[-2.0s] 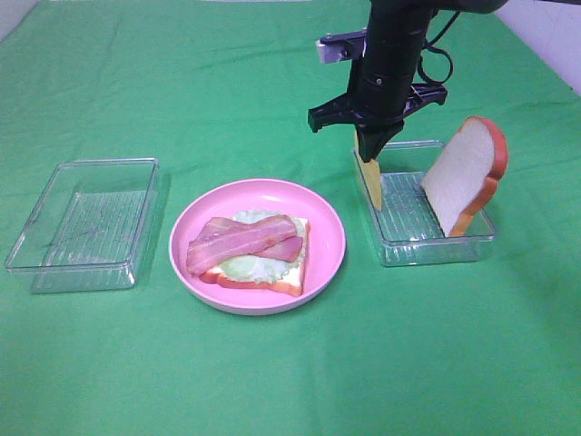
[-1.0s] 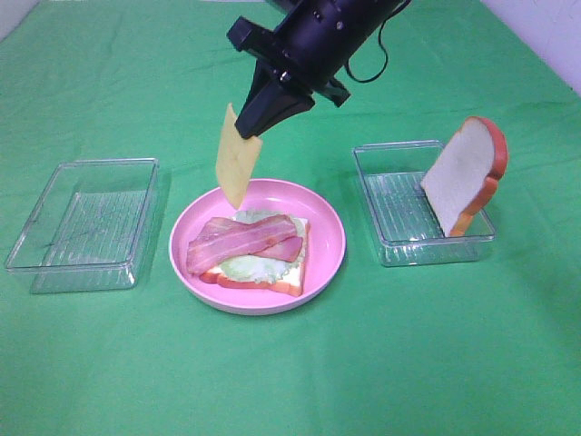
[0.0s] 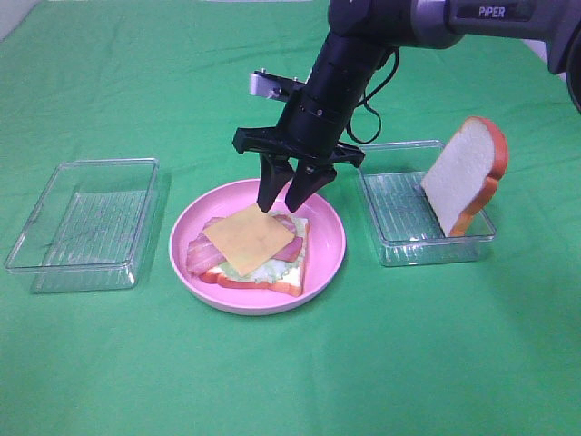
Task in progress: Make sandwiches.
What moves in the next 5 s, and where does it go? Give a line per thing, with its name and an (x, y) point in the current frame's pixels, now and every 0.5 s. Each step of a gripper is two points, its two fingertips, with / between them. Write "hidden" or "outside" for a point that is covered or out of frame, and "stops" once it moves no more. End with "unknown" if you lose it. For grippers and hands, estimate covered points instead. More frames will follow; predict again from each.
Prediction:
white bread slice: (465, 175) (465, 175) (465, 175) (465, 175) (465, 175) (460, 165) (451, 147) (380, 139) (283, 171) (244, 204) (245, 224)
black robot gripper: (264, 211)/(292, 211) (325, 161)/(373, 160) (398, 102)/(459, 101) (451, 110)/(518, 110) (449, 140)/(512, 143) (452, 142)/(503, 143) (459, 124)/(492, 120) (399, 115)/(429, 116) (303, 149)/(333, 155) (260, 179)/(295, 192) (255, 193)/(299, 218)

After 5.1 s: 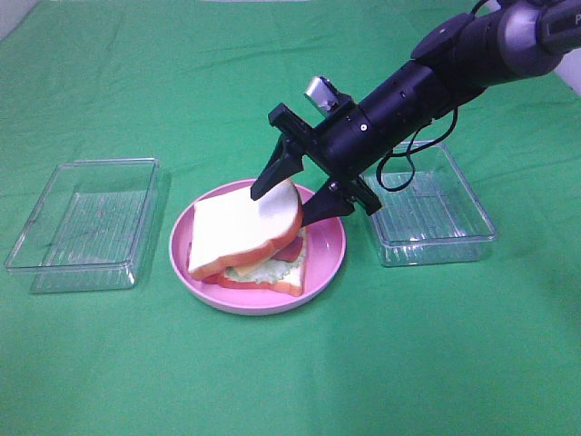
black robot gripper: (253, 197)/(300, 224) (312, 189)/(376, 205) (402, 155)/(478, 147) outside outside outside outside outside outside outside outside

